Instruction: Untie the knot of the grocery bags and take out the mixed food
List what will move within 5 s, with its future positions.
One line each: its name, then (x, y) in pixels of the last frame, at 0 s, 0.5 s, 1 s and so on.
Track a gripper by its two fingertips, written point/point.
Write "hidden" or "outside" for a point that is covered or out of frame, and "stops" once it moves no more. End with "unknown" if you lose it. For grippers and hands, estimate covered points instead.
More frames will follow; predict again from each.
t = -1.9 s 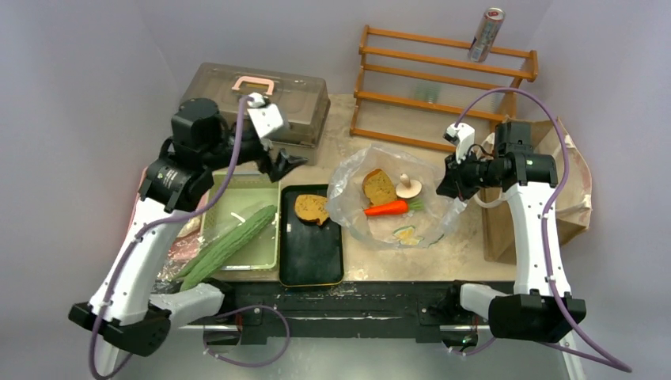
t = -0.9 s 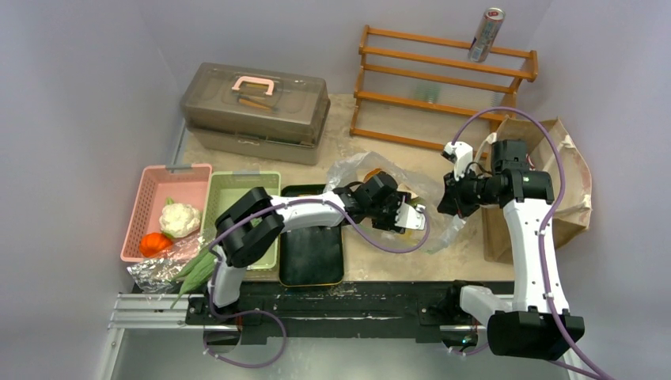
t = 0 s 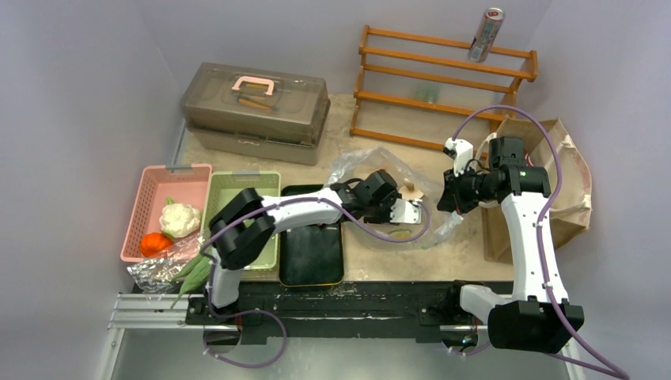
orange toy carrot: (392, 209) (396, 191) (361, 90) (232, 157) (187, 195) (195, 197) stops
bread slice: (380, 187) (381, 188) (381, 189) (381, 189) (381, 189) (381, 189) (381, 189) (381, 189) (381, 189) (390, 182) (355, 190)
robot's left gripper: (383, 206)/(382, 215) (381, 189)/(382, 199) (373, 108)/(379, 118) (172, 164)/(182, 164) (176, 171)/(206, 174) (357, 155)/(358, 169) (401, 188)/(399, 200) (391, 196)/(385, 213) (384, 201)/(384, 201) (401, 185)/(401, 185) (341, 173)/(341, 173)
robot's right gripper: (437, 206)/(437, 206) (437, 205)/(437, 205) (437, 204)/(437, 204) (438, 202)/(438, 202) (438, 200)/(438, 200) (437, 193)/(437, 193) (436, 195)/(436, 195) (436, 198)/(436, 198) (436, 199)/(436, 199) (436, 197)/(436, 197) (436, 192)/(436, 192)

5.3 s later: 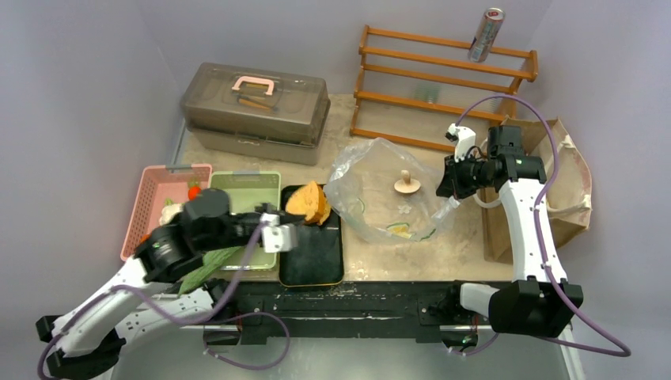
bread slice: (308, 204) (313, 233) (311, 240) stops
toy mushroom: (407, 184) (407, 184) (407, 184) hidden (409, 185) (409, 185) (409, 187) (407, 193) (364, 174) (291, 130) (215, 156)
robot's left gripper: (308, 217)/(308, 217) (317, 245)/(317, 245) (315, 243)/(308, 267) (379, 177)/(379, 188) (415, 184)/(417, 189) (403, 176)/(410, 181) (407, 178)/(417, 184) (404, 187)/(408, 190) (403, 189)/(406, 194) (367, 144)/(370, 150) (192, 160)/(199, 161)

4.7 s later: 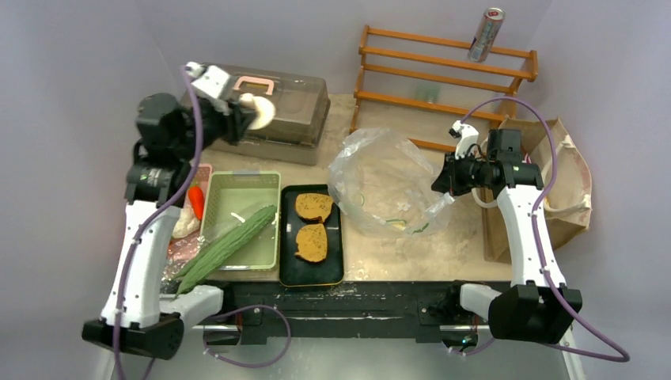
toy mushroom: (257, 110) (179, 195) (181, 196) hidden (176, 191) stops
brown tote bag with white handles: (535, 189) (535, 189) (535, 189) (535, 189) (535, 189) (535, 190) (499, 195) (484, 198) (484, 198) (482, 198) (486, 175)
red snack bag: hidden hidden hidden hidden (501, 173) hidden (449, 181) (454, 179) (455, 180) (456, 184) (471, 166)
white and yellow chip bag: hidden hidden hidden hidden (523, 185) (523, 185) (495, 187) (481, 189) (481, 189) (481, 189) (496, 163)
robot's left gripper: (249, 107)/(256, 111) (170, 194)/(181, 194) (163, 171)/(196, 178) (274, 130)/(293, 157) (335, 149)/(349, 173) (340, 148)/(354, 173) (353, 103)/(367, 133) (427, 108)/(441, 139) (439, 139)/(459, 161) (441, 165)/(455, 181) (464, 166)/(464, 166)
robot's right gripper: (432, 187)/(432, 187) (430, 178)/(430, 178) (428, 174)/(428, 174) (438, 193)/(443, 189) (470, 155)/(508, 145) (489, 185)/(518, 181) (464, 173)/(464, 173) (484, 148)/(516, 145) (513, 168)/(547, 172) (505, 182)/(527, 185) (516, 157)/(516, 157)

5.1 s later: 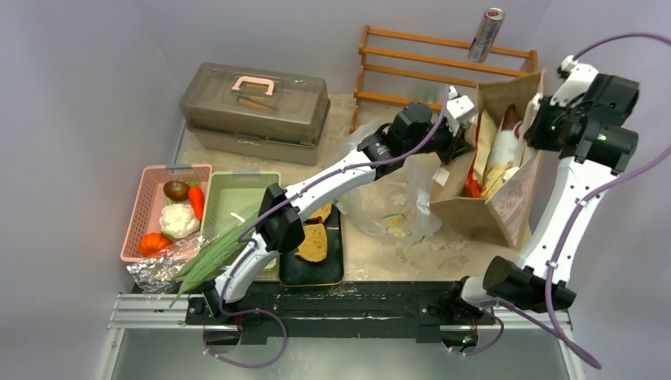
clear plastic bag: (386, 187) (385, 190) (385, 190) (393, 188) (442, 200) (519, 223) (512, 223) stops
brown tote bag with white handles: (489, 164) (469, 76) (317, 65) (317, 122) (398, 170) (417, 180) (387, 196) (376, 205) (373, 215) stops
red snack bag: (479, 155) (454, 95) hidden (315, 114) (387, 188) (412, 189) (372, 198) (357, 205) (350, 207) (352, 211) (352, 212)
white and yellow chip bag: (504, 150) (467, 69) hidden (326, 137) (404, 182) (430, 186) (393, 196) (377, 204) (374, 212) stops
robot's left gripper: (476, 147)/(476, 147) (455, 62)/(455, 62) (331, 13)/(331, 13) (312, 118)/(312, 118) (419, 154)/(419, 154) (414, 160)/(414, 160) (373, 181)/(373, 181) (353, 193)/(353, 193) (337, 195)/(337, 195) (344, 197)/(344, 197) (345, 196)/(345, 196)
robot's right gripper: (524, 134)/(524, 134) (502, 53)/(502, 53) (372, 21)/(372, 21) (347, 125)/(347, 125) (442, 159)/(442, 159) (444, 153)/(444, 153) (424, 172)/(424, 172) (417, 192)/(417, 192) (407, 185)/(421, 174) (371, 187)/(385, 179) (349, 198)/(366, 194)

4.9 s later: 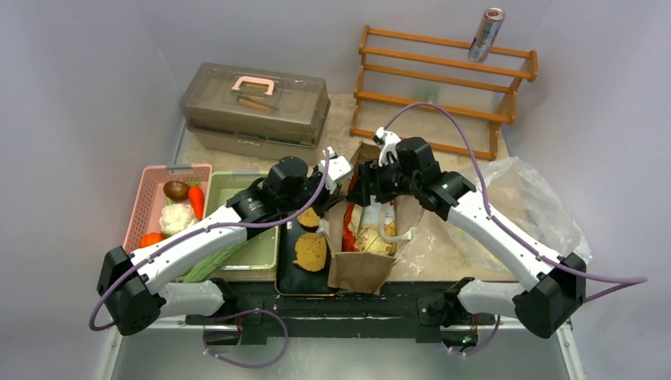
red snack bag: (352, 212) (351, 212) (352, 210) (360, 207) (371, 204) (383, 207) (384, 209) (378, 213) (380, 183) (371, 153) (367, 123)
robot's left gripper: (345, 196)/(345, 196) (343, 195)/(343, 195) (344, 195)/(344, 195) (341, 190)/(348, 202) (338, 170)/(345, 207) (359, 127)/(355, 170) (375, 147)/(365, 181) (358, 178)/(358, 178) (353, 144)/(353, 144) (339, 117)/(339, 117) (330, 88)/(330, 88)
robot's right gripper: (349, 198)/(365, 193) (344, 201)/(362, 198) (352, 201)/(352, 201) (362, 188)/(362, 188) (371, 174)/(371, 174) (375, 173)/(375, 173) (370, 176)/(370, 176) (373, 166)/(384, 141) (376, 177)/(391, 146) (392, 161)/(392, 161) (387, 155)/(411, 122)

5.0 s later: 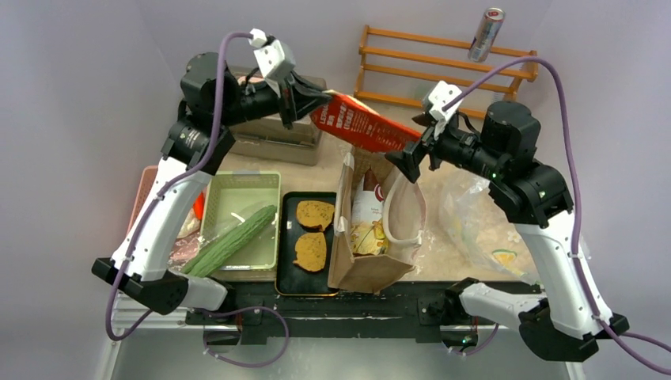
red snack bag: (367, 125) (366, 102) (367, 105) (378, 79) (396, 76) (411, 92) (406, 85) (401, 83) (394, 79) stops
robot's left gripper: (331, 94)/(331, 94) (315, 61)/(315, 61) (320, 68)/(320, 68) (297, 52)/(312, 74) (283, 65)/(303, 82) (282, 68)/(302, 86) (282, 68)/(302, 85) (281, 70)/(302, 87) stops
robot's right gripper: (386, 155)/(410, 122) (398, 148)/(428, 113) (378, 138)/(392, 113) (400, 107)/(400, 107) (423, 98)/(423, 98) (430, 108)/(430, 108) (424, 97)/(424, 97) (410, 96)/(410, 96) (399, 91)/(399, 91) (391, 105)/(398, 87) (384, 112)/(391, 89)

